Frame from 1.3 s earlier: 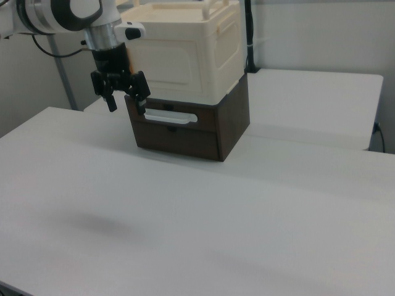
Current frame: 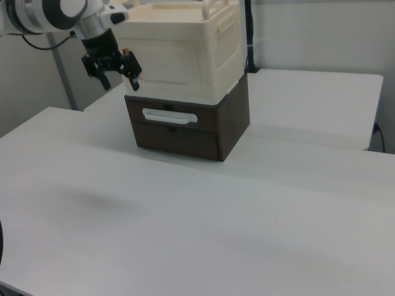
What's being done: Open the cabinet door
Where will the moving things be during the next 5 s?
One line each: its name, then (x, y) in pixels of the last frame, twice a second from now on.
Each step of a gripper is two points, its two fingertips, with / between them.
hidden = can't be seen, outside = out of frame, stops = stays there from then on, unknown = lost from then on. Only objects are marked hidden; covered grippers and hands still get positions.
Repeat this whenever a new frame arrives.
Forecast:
cream cabinet door with orange handle: (161, 65) (161, 65) (161, 65) (161, 65) (161, 65) (161, 65) (160, 66) (158, 68) (155, 72) (155, 75) (155, 78)
gripper: (137, 89)/(110, 88) (135, 68)/(110, 68) (139, 61)/(117, 59) (132, 50)/(112, 50) (132, 52)/(119, 53) (134, 57)/(121, 58) (129, 63)/(125, 63) (124, 67)/(121, 67) (126, 78)/(106, 79) (116, 54)/(92, 55) (115, 56)/(91, 56)

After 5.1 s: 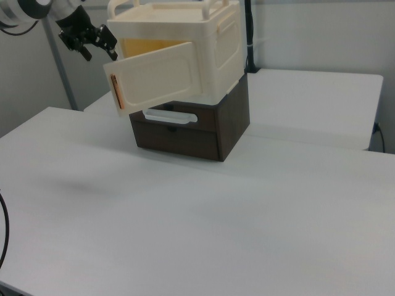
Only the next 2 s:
cream cabinet door with orange handle: (155, 78) (166, 82) (177, 85) (185, 88) (180, 88)
gripper: (115, 59)/(91, 59) (134, 81)/(110, 81) (134, 95)/(110, 94) (139, 112)/(114, 111) (145, 117)/(120, 114)

